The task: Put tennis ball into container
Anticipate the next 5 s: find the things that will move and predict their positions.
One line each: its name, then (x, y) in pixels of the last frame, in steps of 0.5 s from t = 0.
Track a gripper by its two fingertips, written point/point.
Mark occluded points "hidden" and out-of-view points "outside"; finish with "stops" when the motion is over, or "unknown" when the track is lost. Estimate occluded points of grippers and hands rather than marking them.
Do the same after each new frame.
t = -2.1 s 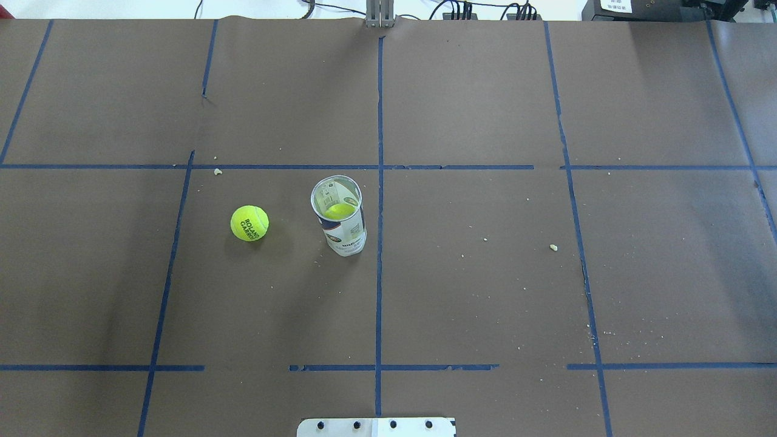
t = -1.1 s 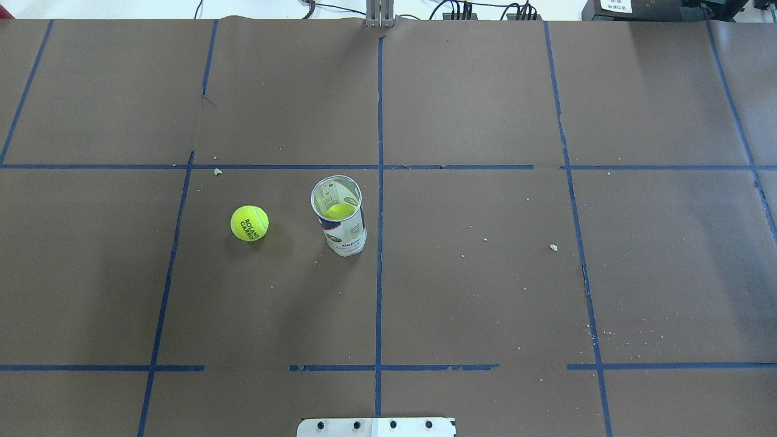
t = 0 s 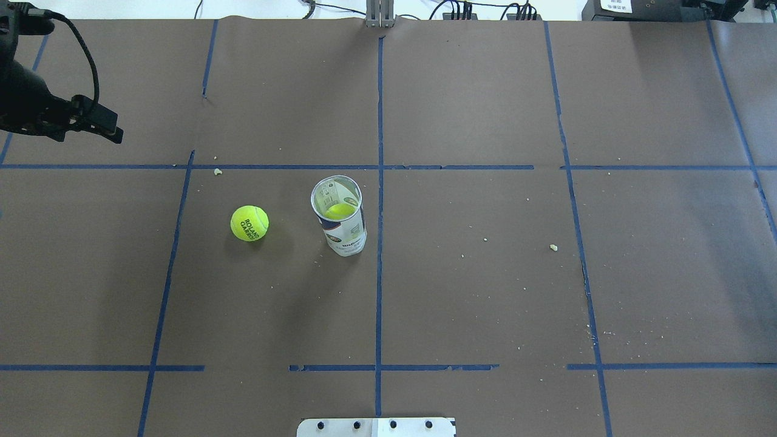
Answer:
yellow tennis ball: (249, 223) (249, 223) (249, 223) (249, 223) (249, 223) (249, 223) (249, 223) (249, 223) (250, 223) (243, 209) (216, 181)
robot's left gripper: (67, 136)/(121, 139) (148, 168)/(199, 170) (189, 192)/(238, 190) (202, 201)/(249, 197) (216, 215)/(261, 211) (225, 231)/(269, 228) (228, 229)/(272, 226) (226, 224)/(270, 221) (229, 222)/(269, 220) (232, 209)/(263, 206) (196, 181)/(233, 176)

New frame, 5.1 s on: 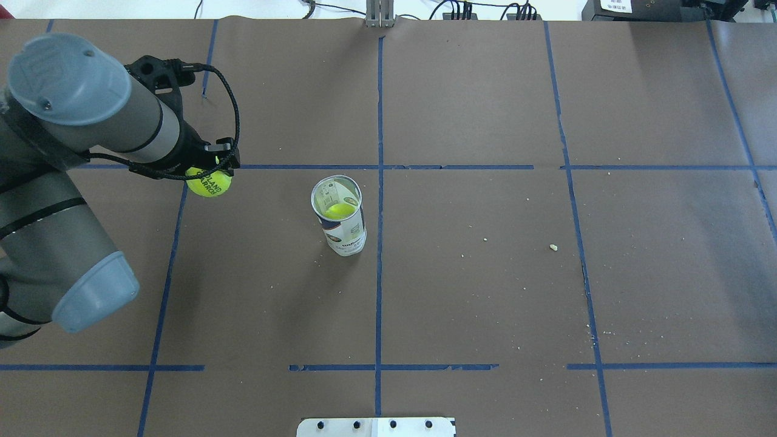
yellow tennis ball: (209, 175) (194, 159) (237, 165) (286, 172) (329, 181) (337, 197) (340, 205) stops
robot's left gripper: (190, 175)/(228, 170) (172, 158)/(216, 154) (230, 169)/(274, 162) (296, 184)/(338, 176) (307, 181)/(348, 173) (304, 184)/(351, 176) (298, 186)/(356, 177) (259, 177)/(317, 172) (108, 92)/(165, 97) outside outside

